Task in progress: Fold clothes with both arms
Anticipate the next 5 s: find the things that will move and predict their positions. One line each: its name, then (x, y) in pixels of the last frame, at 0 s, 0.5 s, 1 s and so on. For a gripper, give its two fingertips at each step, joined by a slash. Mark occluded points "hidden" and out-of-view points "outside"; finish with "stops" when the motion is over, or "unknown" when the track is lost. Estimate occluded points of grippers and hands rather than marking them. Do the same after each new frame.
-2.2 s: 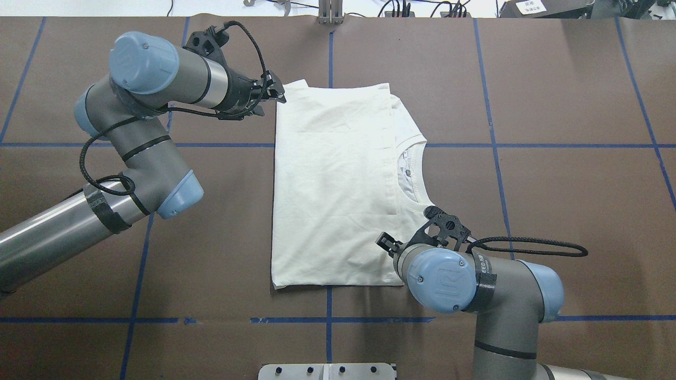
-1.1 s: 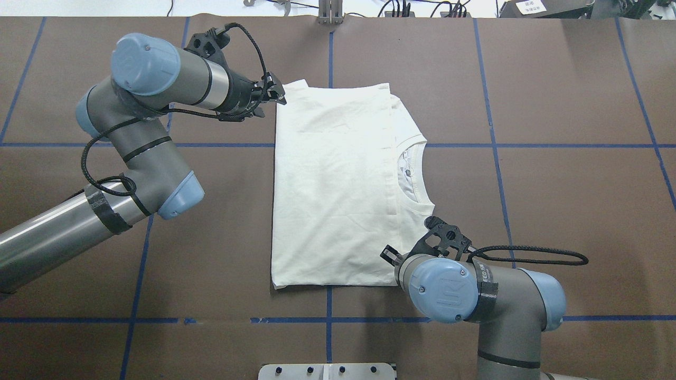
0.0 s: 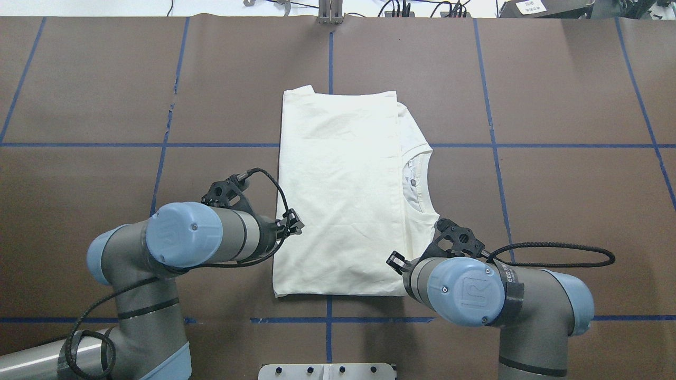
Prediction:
white T-shirt: (350, 194) (350, 194) (350, 194) (350, 196) (351, 210) (355, 220) (358, 205) (360, 189) (359, 178) (358, 173) (357, 168)
robot's left gripper: (279, 241)/(300, 227) (271, 282)/(292, 268) (270, 287)/(289, 273) (279, 288)/(283, 285) (287, 298)/(288, 297) (283, 289)/(283, 288) (290, 205)/(291, 205) (287, 166)/(288, 166) (285, 144)/(286, 144) (273, 117)/(285, 111) (271, 134)/(271, 134)
robot's right gripper: (408, 274)/(409, 275) (407, 275)/(408, 275) (407, 275)/(408, 275) (407, 275)/(408, 275) (414, 282)/(415, 283) (426, 270)/(427, 271) (418, 201)/(418, 202) (411, 170)/(412, 170) (408, 157)/(408, 157) (411, 146)/(411, 147) (411, 145)/(412, 145)

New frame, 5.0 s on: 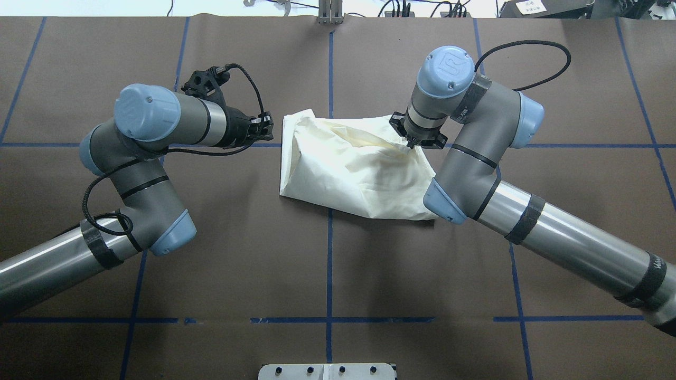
robot's left gripper: (271, 136)/(271, 136) (284, 161)/(285, 161) (299, 200)/(299, 200) (292, 227)/(292, 227) (309, 195)/(309, 195) (327, 177)/(327, 177) (315, 199)/(315, 199) (296, 208)/(296, 208) (275, 204)/(275, 204) (186, 177)/(186, 177) (20, 111)/(21, 111)
robot's right gripper: (411, 145)/(412, 145) (410, 144)/(411, 145) (410, 144)/(411, 144) (409, 144)/(410, 144) (405, 126)/(424, 135) (407, 99)/(442, 117) (409, 97)/(444, 116) (411, 98)/(447, 117) (431, 95)/(467, 114) (506, 82)/(548, 94) (632, 73)/outside

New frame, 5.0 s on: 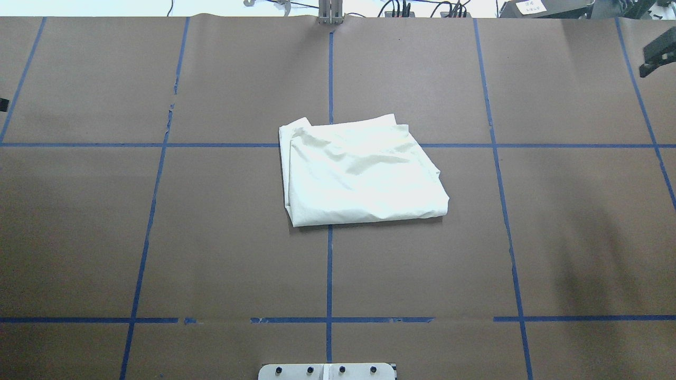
robot's right gripper: (644, 75)/outside outside outside outside outside outside outside outside outside outside outside

